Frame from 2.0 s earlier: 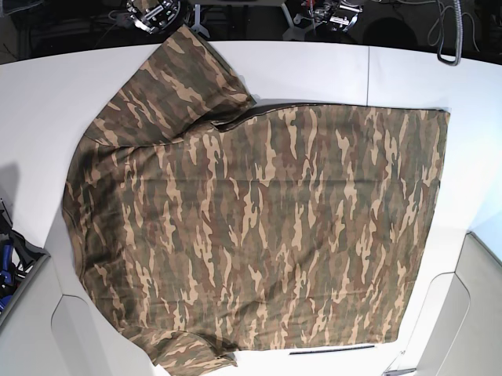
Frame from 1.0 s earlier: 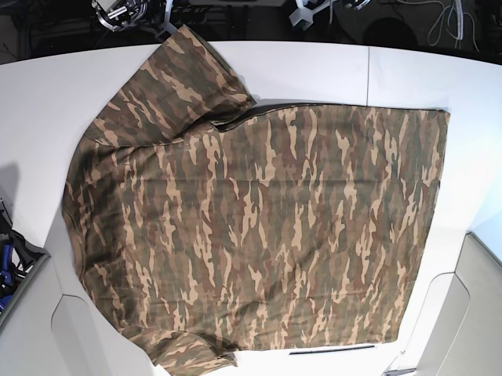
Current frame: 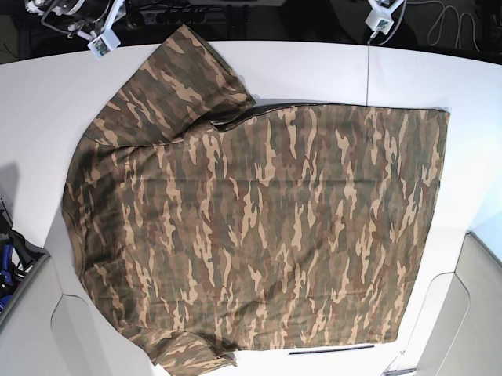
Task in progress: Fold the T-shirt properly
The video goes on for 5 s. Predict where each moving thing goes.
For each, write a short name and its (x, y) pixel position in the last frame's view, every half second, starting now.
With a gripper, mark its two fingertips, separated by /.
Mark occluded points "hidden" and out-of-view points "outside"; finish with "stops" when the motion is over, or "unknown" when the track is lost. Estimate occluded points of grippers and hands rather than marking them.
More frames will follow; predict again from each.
camouflage T-shirt: (245, 214) (245, 214) (245, 214) (245, 214) (245, 215) (244, 215) (243, 221) (243, 241) (246, 263) (247, 272) (246, 273)
robot's left gripper: (344, 3)/(337, 1) (399, 38)/(382, 34) (440, 72)/(418, 65) (462, 117)/(437, 110) (455, 128)/(434, 128) (426, 126)/(412, 125) (433, 149)/(431, 148) (442, 199)/(440, 199) (425, 231)/(423, 230) (430, 243)/(419, 244) (449, 233)/(435, 238)
robot's right gripper: (138, 17)/(138, 17) (109, 80)/(102, 83) (118, 95)/(99, 98) (166, 80)/(148, 85) (185, 80)/(166, 83) (181, 79)/(170, 81) (157, 90)/(156, 91) (123, 185)/(123, 185) (121, 260)/(121, 260) (142, 277)/(123, 274) (93, 270)/(74, 262)

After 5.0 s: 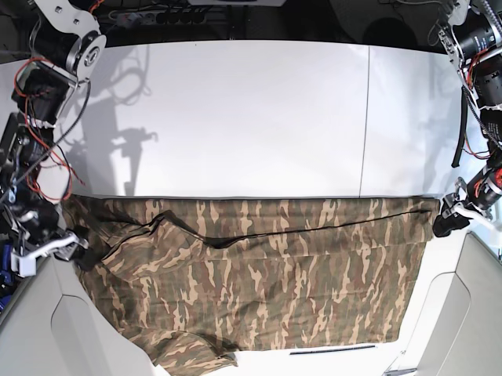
camouflage T-shirt: (246, 273) (246, 273) (246, 273) (247, 273) (247, 270) (244, 246) (242, 214) (240, 189) (231, 172) (230, 169) (230, 168)
robot's left gripper: (449, 233)/(435, 238) (439, 204)/(422, 210) (428, 205)/(410, 213) (407, 212)/(406, 212) (407, 215)/(406, 215) (415, 192)/(414, 192) (417, 153)/(416, 153) (410, 119)/(409, 118) (407, 101)/(406, 101) (408, 93)/(402, 90) (436, 99)/(423, 95)
robot's right gripper: (93, 270)/(74, 262) (66, 209)/(50, 200) (79, 209)/(66, 198) (112, 214)/(108, 212) (113, 212)/(113, 212) (104, 182)/(104, 182) (99, 145)/(99, 145) (96, 110)/(96, 110) (77, 89)/(77, 89) (78, 85)/(78, 85) (43, 98)/(34, 93)

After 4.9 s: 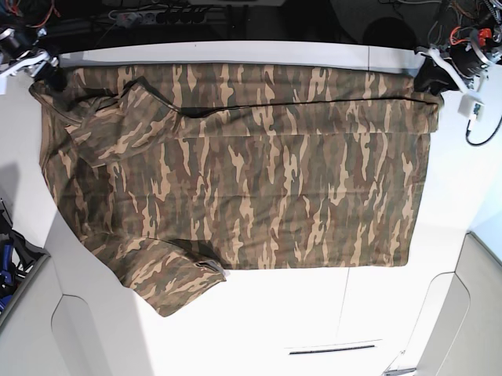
camouflage T-shirt: (230, 168) (230, 168) (230, 168) (230, 168) (230, 168) (230, 168) (231, 168) (230, 167) (228, 161) (226, 147) (224, 138)
robot's left gripper: (424, 95)/(413, 91) (476, 111)/(460, 108) (488, 161)/(469, 160) (453, 198)/(435, 198) (436, 229)/(420, 233) (410, 238)/(395, 243) (398, 242)/(384, 247) (384, 248)/(383, 248) (391, 248)/(390, 248) (396, 222)/(395, 221) (400, 189)/(399, 188)
robot's right gripper: (58, 91)/(49, 86) (5, 136)/outside outside (46, 232)/(30, 224) (60, 250)/(44, 239) (69, 240)/(55, 228) (98, 246)/(84, 236) (98, 240)/(97, 239) (73, 235)/(72, 235) (57, 214)/(56, 214) (60, 205)/(49, 202)

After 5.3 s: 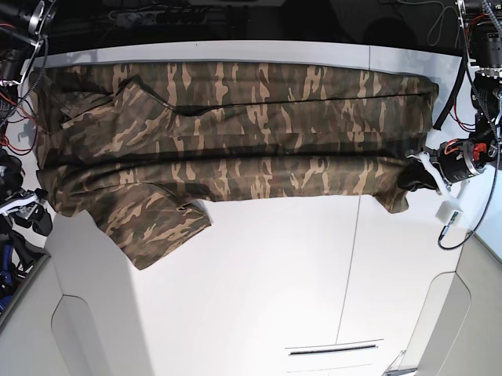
camouflage T-shirt: (224, 136) (224, 136) (227, 136) (227, 136) (226, 131) (227, 124) (229, 118) stops
robot's left gripper: (399, 188)/(398, 187) (399, 188)/(398, 187) (397, 188)/(396, 187) (397, 192)/(396, 192) (404, 191)/(403, 190) (403, 174)/(401, 173) (399, 145)/(398, 144) (408, 135)/(398, 127) (437, 144)/(419, 136) (439, 134)/(418, 131) (415, 127)/(395, 124)
robot's right gripper: (48, 235)/(32, 228) (96, 234)/(78, 230) (131, 235)/(120, 234) (126, 249)/(125, 249) (103, 253)/(103, 253) (60, 192)/(60, 192) (75, 138)/(75, 138) (76, 132)/(65, 132) (25, 151)/(25, 151) (79, 143)/(79, 143) (91, 136)/(91, 136)

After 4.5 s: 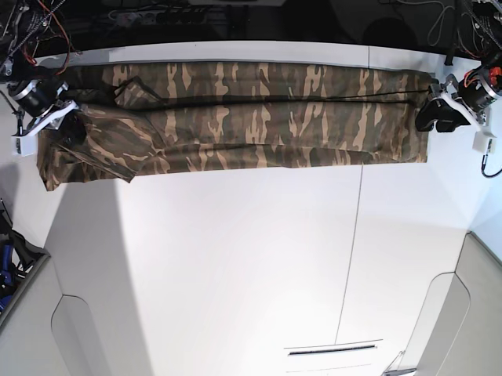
camouflage T-shirt: (229, 117) (226, 119) (223, 121) (219, 125) (214, 128) (208, 130) (205, 129) (208, 129) (209, 129) (206, 130) (182, 142)
robot's left gripper: (439, 134)/(418, 131) (415, 127)/(395, 124) (395, 122)/(392, 121) (422, 153)/(419, 152) (426, 190)/(423, 187) (309, 164)/(306, 161) (255, 158)/(236, 141) (238, 155)/(220, 139) (238, 155)/(220, 139) (239, 155)/(220, 139) (295, 168)/(276, 157)
robot's right gripper: (79, 143)/(79, 143) (91, 136)/(91, 136) (93, 136)/(93, 136) (60, 156)/(60, 156) (61, 153)/(60, 153) (59, 148)/(58, 148) (68, 145)/(50, 140) (92, 129)/(80, 123) (113, 129)/(101, 124) (124, 128)/(123, 128) (65, 153)/(64, 153)

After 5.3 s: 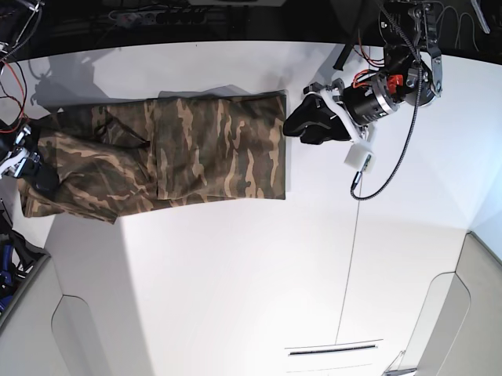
camouflage T-shirt: (160, 154) (192, 172) (213, 169) (213, 169) (213, 169) (213, 169) (214, 169) (215, 168) (223, 170) (236, 168) (242, 158)
robot's left gripper: (302, 141)/(284, 131) (277, 125)/(258, 114) (272, 122)/(254, 110) (300, 131)/(281, 122) (301, 133)/(282, 124) (295, 133)/(290, 131) (277, 147)/(274, 144) (208, 103)/(205, 100) (226, 107)/(223, 105) (311, 167)/(308, 167) (317, 183)/(313, 183)
robot's right gripper: (53, 187)/(52, 186) (151, 224)/(149, 224) (292, 135)/(271, 163) (260, 185)/(233, 207) (149, 234)/(149, 234) (223, 139)/(223, 139) (229, 176)/(229, 176) (167, 257)/(167, 257) (202, 239)/(202, 239) (183, 207)/(183, 207) (202, 151)/(202, 151)

